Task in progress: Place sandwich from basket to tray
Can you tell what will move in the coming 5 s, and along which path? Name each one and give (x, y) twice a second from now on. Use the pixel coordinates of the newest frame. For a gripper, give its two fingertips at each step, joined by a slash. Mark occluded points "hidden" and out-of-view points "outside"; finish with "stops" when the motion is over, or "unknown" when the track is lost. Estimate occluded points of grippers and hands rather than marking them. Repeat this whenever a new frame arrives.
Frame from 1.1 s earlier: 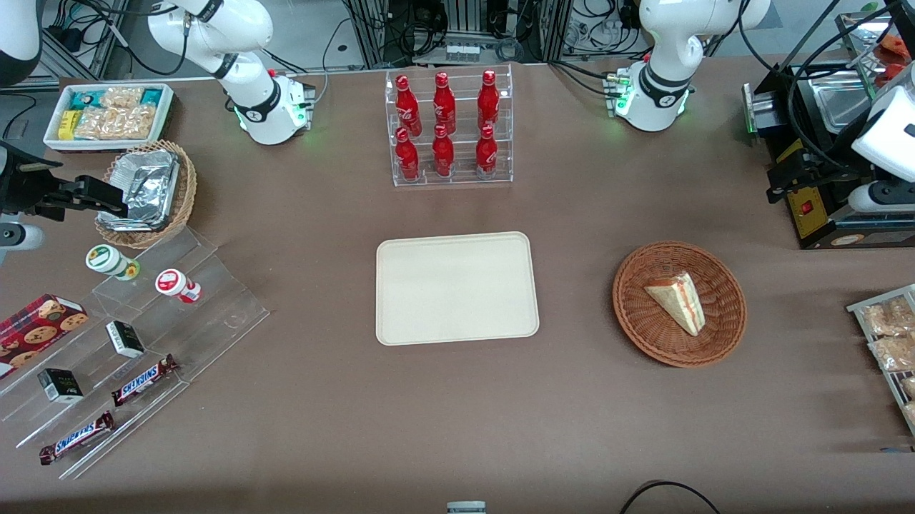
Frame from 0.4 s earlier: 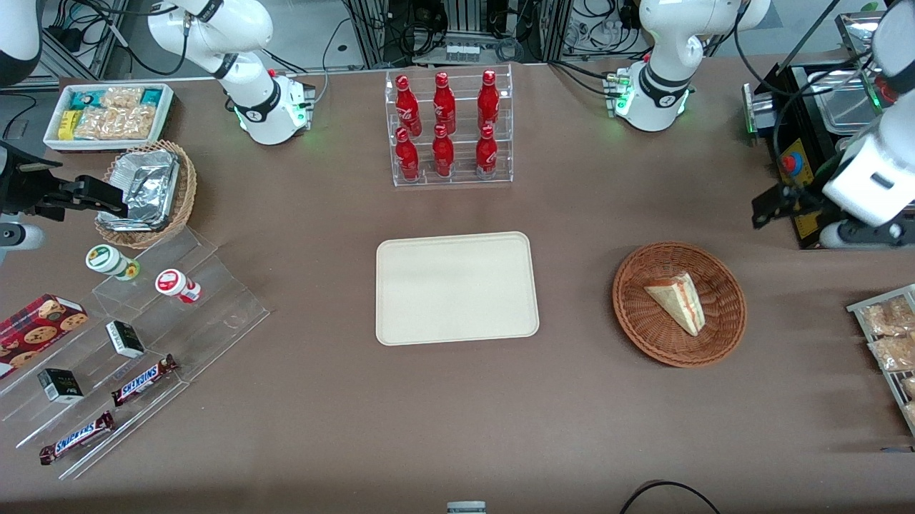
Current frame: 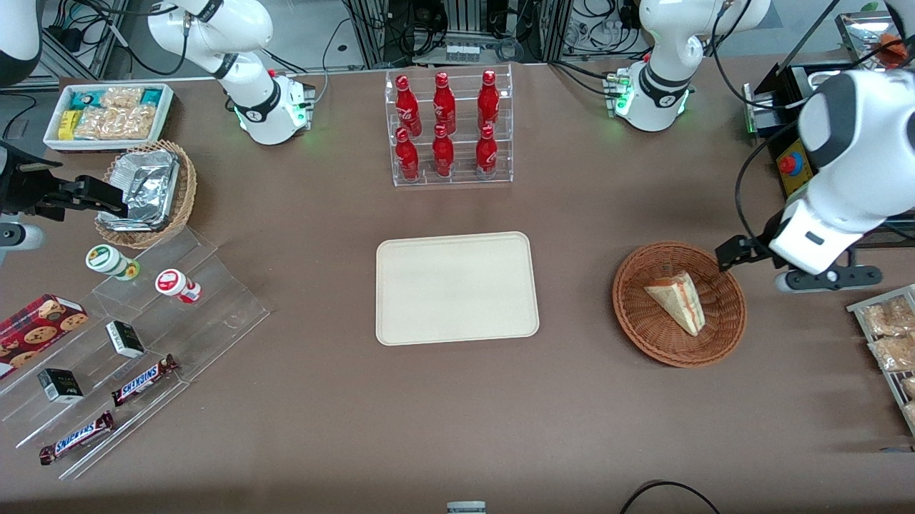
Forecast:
triangular sandwich: (679, 301) (679, 301) (679, 301) (679, 301) (679, 301) (679, 301) (682, 305) (684, 309) (671, 311) (607, 310) (544, 309)
gripper: (722, 267)/(772, 263) (691, 282)/(731, 269) (680, 279)/(714, 262) (659, 283)/(691, 267) (660, 286)/(692, 269) (661, 290)/(691, 274) (667, 293)/(696, 276) (675, 298)/(685, 293) (693, 293)/(698, 290) (656, 289)/(663, 287) (548, 286)/(555, 285)

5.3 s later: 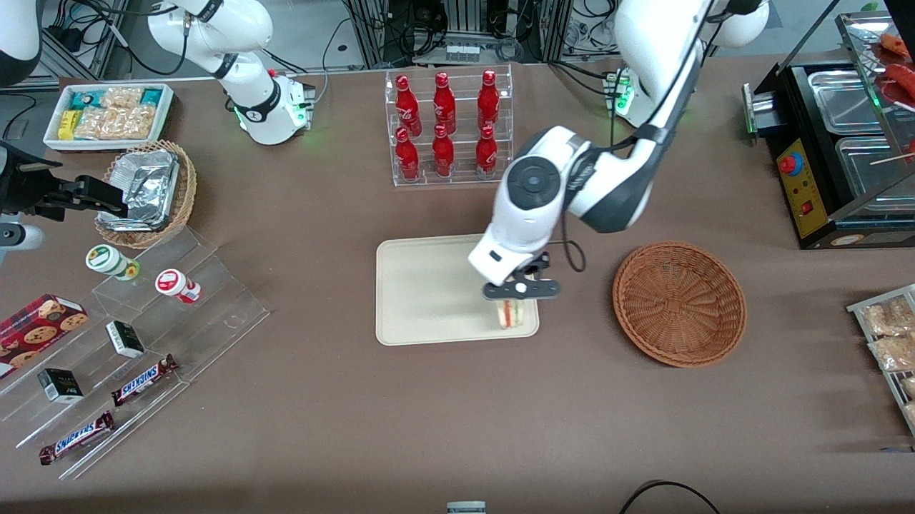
triangular sandwich: (509, 308) (469, 298) (465, 300) (461, 295) (458, 290) stops
gripper: (506, 278)/(513, 277) (465, 269)/(471, 270) (462, 274)/(468, 274) (453, 270)/(459, 271) (443, 267)/(467, 268) (473, 265)/(518, 256) (580, 255)/(631, 243) (667, 243)/(720, 237) (738, 221)/(794, 220) (760, 218)/(819, 217) (761, 223)/(820, 222)

